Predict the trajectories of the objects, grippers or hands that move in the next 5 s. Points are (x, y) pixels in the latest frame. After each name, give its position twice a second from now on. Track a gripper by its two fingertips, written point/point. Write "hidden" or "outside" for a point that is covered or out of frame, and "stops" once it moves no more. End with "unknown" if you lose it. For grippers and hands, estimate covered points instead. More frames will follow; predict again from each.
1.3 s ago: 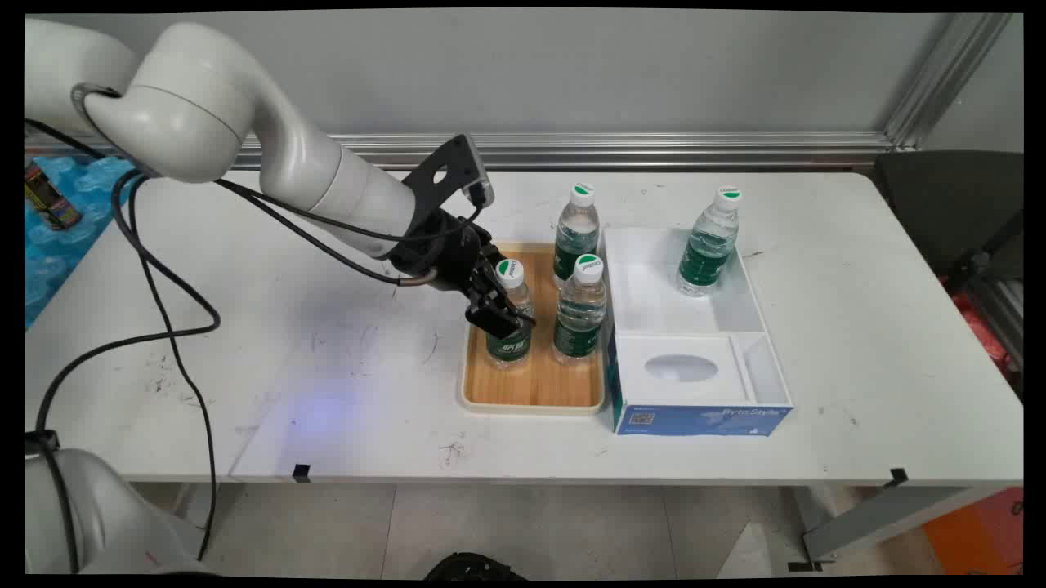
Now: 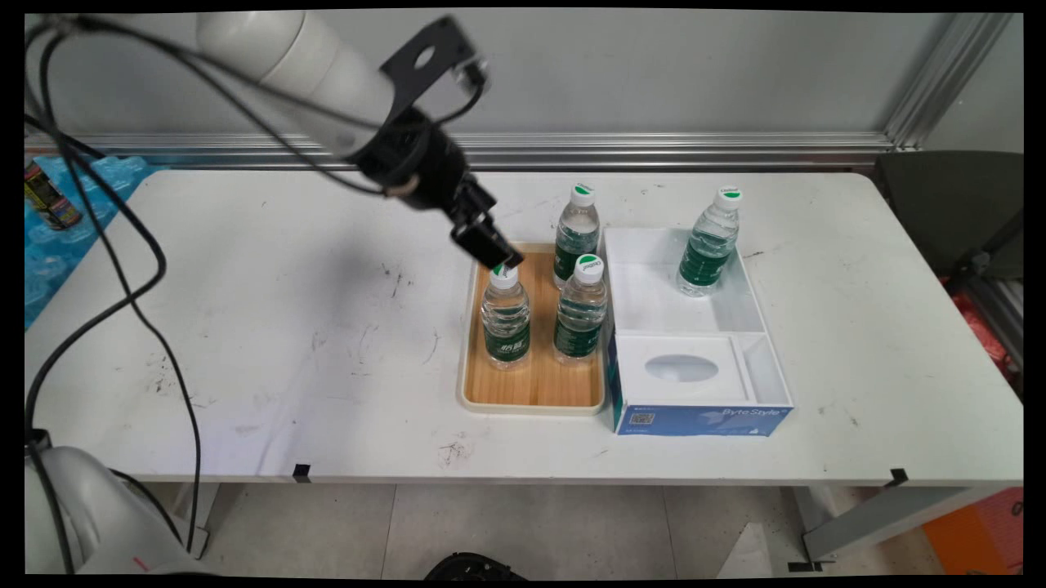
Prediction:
water bottle with green label: (709, 247) (709, 247) (709, 247) (709, 247) (709, 247) (709, 247) (709, 247) (710, 248) (701, 244) (681, 235) (662, 226)
black robot gripper: (502, 268)/(518, 258) (566, 239)/(583, 230) (631, 211)/(647, 202) (692, 187)/(709, 179) (709, 223)/(722, 214) (720, 242)/(731, 229) (726, 254)/(736, 239) (726, 258)/(736, 244) (716, 253)/(726, 242) (697, 244)/(708, 234) (678, 234)/(690, 225)

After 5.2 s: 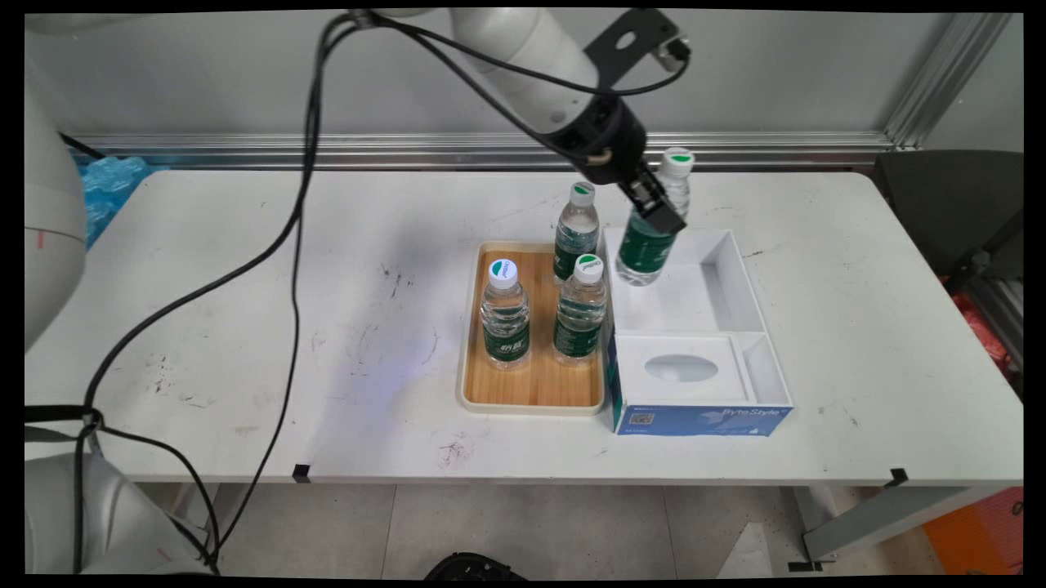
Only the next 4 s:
water bottle with green label: (654, 222) (619, 216) (583, 209) (558, 212) (526, 204) (507, 207) (509, 215) (510, 236) (508, 247)
black robot gripper: (670, 230)/(683, 222) (632, 225)/(647, 216) (595, 219)/(611, 209) (568, 223)/(585, 213) (534, 217)/(552, 207) (513, 220)/(531, 208) (513, 228)/(531, 216) (511, 249)/(529, 236) (508, 263)/(526, 250)

